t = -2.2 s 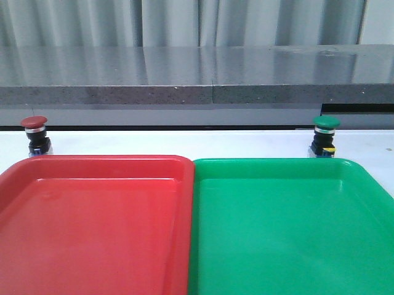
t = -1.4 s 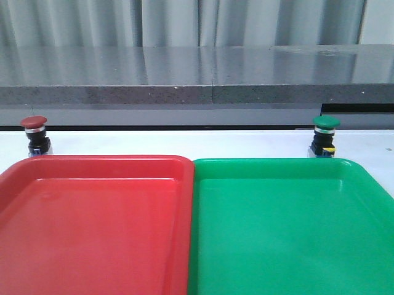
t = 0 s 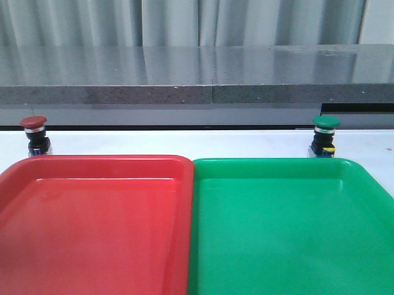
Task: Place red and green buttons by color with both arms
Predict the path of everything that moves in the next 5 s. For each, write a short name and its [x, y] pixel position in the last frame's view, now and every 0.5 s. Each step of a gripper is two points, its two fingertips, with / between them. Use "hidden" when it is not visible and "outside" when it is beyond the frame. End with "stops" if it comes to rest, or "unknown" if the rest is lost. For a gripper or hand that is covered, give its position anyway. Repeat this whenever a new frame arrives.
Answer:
red push button: [37, 138] [37, 138] [37, 138] [41, 124] [44, 111] [54, 106] [72, 114] [88, 192] [88, 196] [88, 200] [89, 203]
robot's left gripper: outside outside/[3, 72] [4, 111]/[47, 106] [24, 137]/[64, 131] [36, 134]/[54, 131] [50, 79]/[69, 76] [70, 103]/[91, 101] [85, 177]/[108, 177] [87, 197]/[111, 196] [83, 196]/[117, 196] [82, 178]/[117, 176]

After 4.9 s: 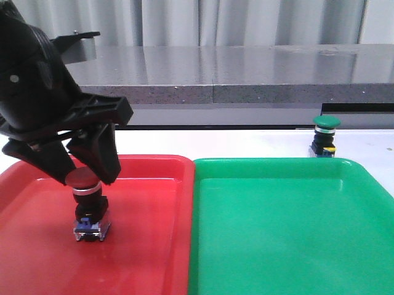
robot's left gripper: [83, 188]/[117, 187] [78, 108]/[100, 105] [31, 66]/[31, 66] outside outside outside outside outside stops

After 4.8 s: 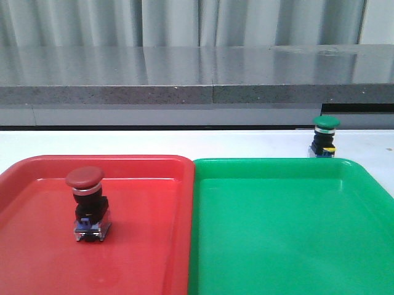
green push button: [324, 138] [324, 138] [324, 138] [324, 138] [324, 138] [325, 136] [319, 145] [307, 161] [293, 189] [292, 195] [292, 201]
robot's right gripper: outside outside outside [330, 83]/[375, 92] [303, 119]/[343, 126] [310, 130]/[333, 134] [319, 82]/[343, 87] [302, 102]/[330, 109] [276, 172]/[307, 179] [275, 187]/[305, 194] [265, 183]/[315, 194]

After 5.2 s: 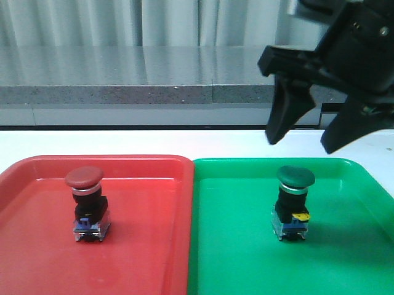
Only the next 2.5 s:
robot's right gripper: [269, 149]/[317, 160] [378, 67]/[378, 67] outside outside outside outside

